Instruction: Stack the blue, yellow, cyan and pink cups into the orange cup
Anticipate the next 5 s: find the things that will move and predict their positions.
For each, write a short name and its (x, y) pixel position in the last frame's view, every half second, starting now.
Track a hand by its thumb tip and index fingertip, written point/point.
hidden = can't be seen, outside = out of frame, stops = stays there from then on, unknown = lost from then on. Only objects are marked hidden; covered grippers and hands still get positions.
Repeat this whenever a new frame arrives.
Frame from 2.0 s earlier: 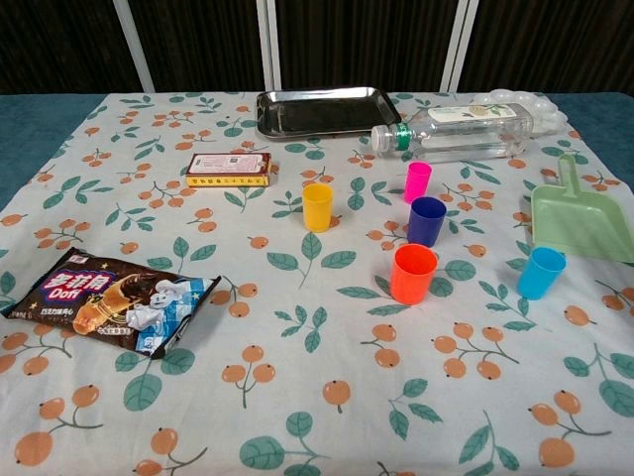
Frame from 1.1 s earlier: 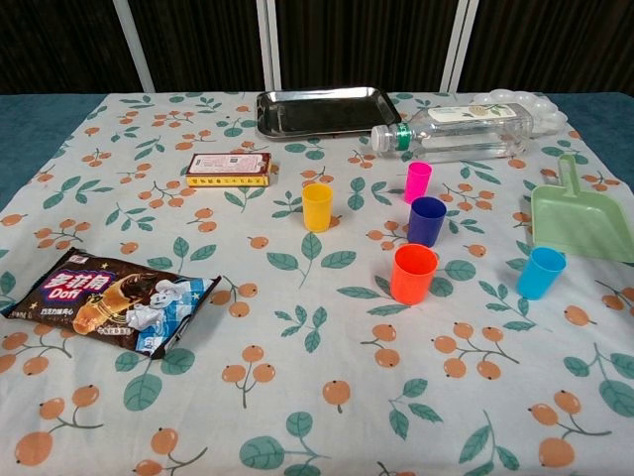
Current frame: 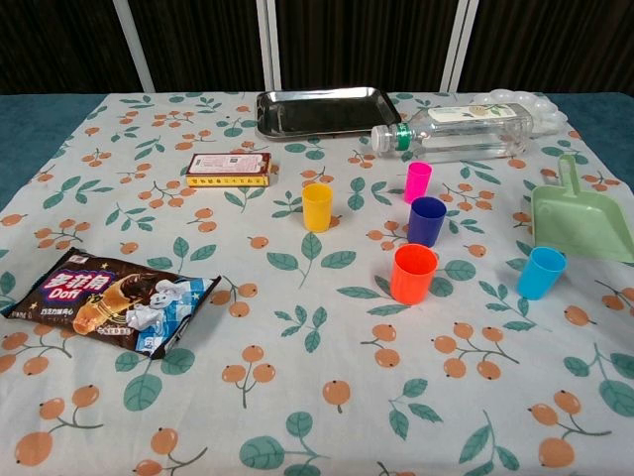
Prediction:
dark blue cup: (426, 221) (426, 221) (426, 221) (426, 221) (426, 221) (426, 221) (426, 221) (426, 221) (425, 219) (422, 208) (418, 196)
robot hand: outside (557, 136)/(514, 83) (490, 173)/(454, 132) (462, 199)/(429, 158) (447, 212)/(414, 172) (441, 219)/(411, 183) (435, 225)/(409, 193) (432, 227)/(411, 201) (430, 222)/(415, 199) (426, 210)/(412, 187) (423, 197)/(405, 172)

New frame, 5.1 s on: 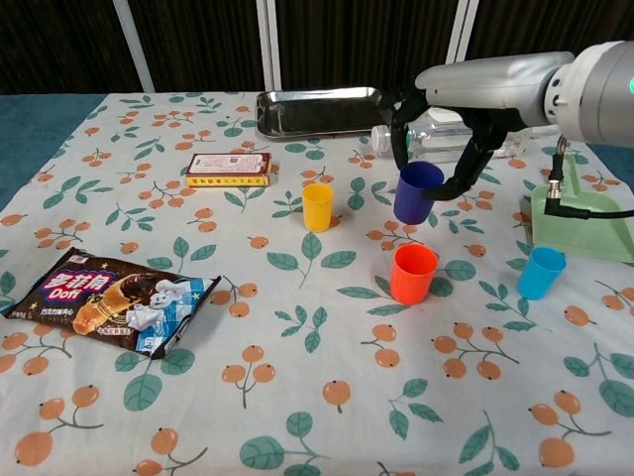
dark blue cup: (417, 193) (414, 212) (418, 229) (423, 237) (420, 252) (414, 273) stops
robot hand: (423, 194)/(403, 169) (423, 218)/(398, 189) (427, 236)/(402, 208) (432, 245)/(407, 217) (430, 253)/(397, 213) (433, 240)/(373, 152) (435, 201)/(382, 114) (369, 182)/(331, 111) (308, 185)/(281, 136) (308, 205)/(287, 168) (315, 210)/(299, 180)

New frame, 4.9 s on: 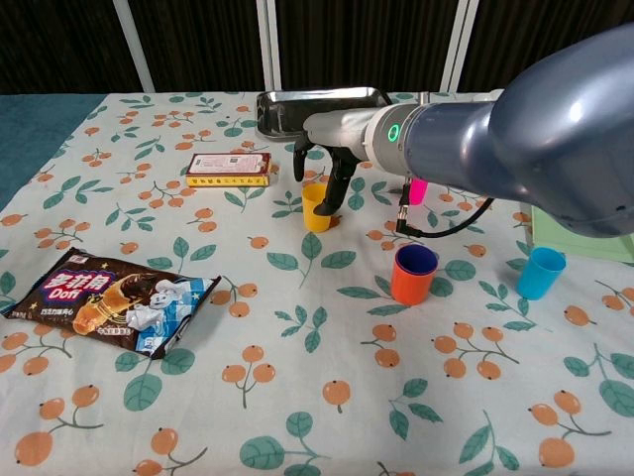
yellow cup: (317, 207) (317, 207) (317, 207) (315, 206) (331, 190) (409, 176) (447, 201) (439, 229) (424, 242) (420, 251) (416, 266)
robot hand: (315, 210)/(298, 179) (316, 210)/(303, 184) (319, 210)/(308, 185) (317, 209)/(308, 185) (333, 192)/(322, 168) (415, 178)/(396, 153) (457, 205)/(434, 178) (449, 234)/(427, 205) (433, 247)/(412, 219) (459, 247)/(431, 214) (530, 238)/(486, 195)

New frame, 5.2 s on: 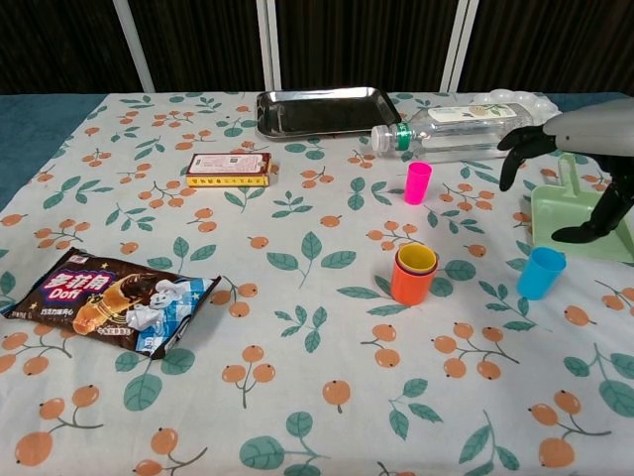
cyan cup: (541, 273) (541, 273) (541, 273) (539, 271) (534, 262) (492, 219) (430, 205) (417, 223) (425, 231) (427, 239) (425, 248)
robot hand: (554, 235)/(504, 188) (561, 265)/(521, 227) (559, 275)/(528, 245) (551, 273)/(530, 249) (545, 264)/(526, 240) (506, 221)/(483, 196) (443, 205)/(421, 180) (428, 224)/(407, 200) (436, 232)/(416, 207) (438, 241)/(418, 216) (436, 246)/(412, 214)

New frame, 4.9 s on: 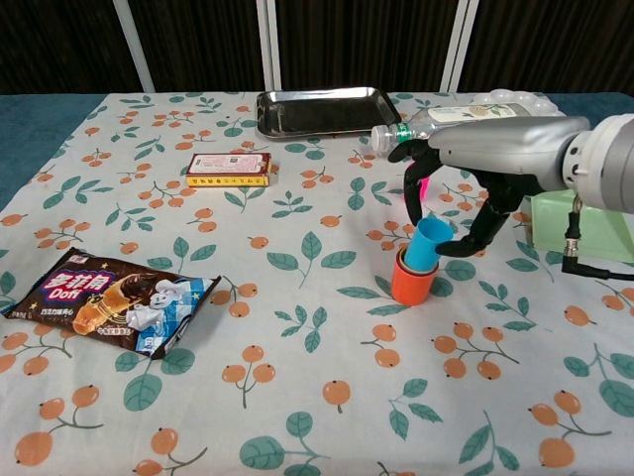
cyan cup: (427, 245) (415, 270) stops
pink cup: (417, 183) (417, 183) (417, 183) (417, 183) (417, 183) (417, 183) (417, 183) (417, 183) (415, 180) (425, 173) (444, 163)
robot hand: (437, 249)/(417, 224) (432, 230)/(377, 152) (430, 153)/(395, 101) (414, 160)/(391, 125) (420, 179)/(402, 154) (426, 184)/(412, 162) (425, 184)/(414, 164) (422, 181)/(413, 163) (419, 178)/(412, 160) (432, 168)/(421, 151) (456, 157)/(437, 139)

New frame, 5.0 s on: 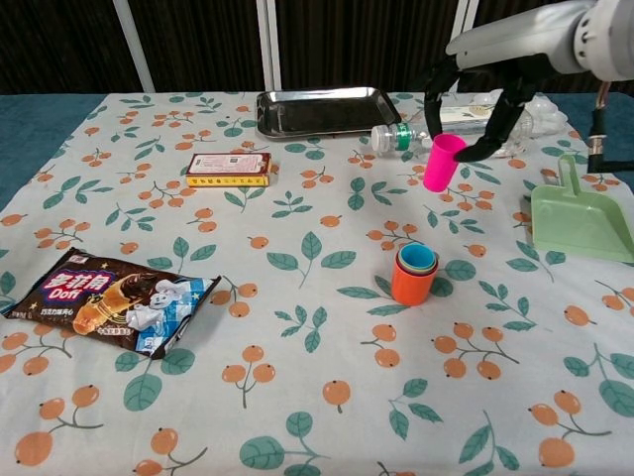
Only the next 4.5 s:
pink cup: (444, 163) (473, 186) (453, 208) (436, 219) (432, 229) (428, 238) (416, 269) stops
robot hand: (456, 157)/(437, 139) (489, 181)/(467, 162) (470, 205)/(447, 184) (452, 217)/(429, 195) (447, 227)/(425, 205) (443, 236)/(421, 215) (443, 244)/(391, 192) (482, 201)/(431, 119) (532, 131)/(494, 29) outside

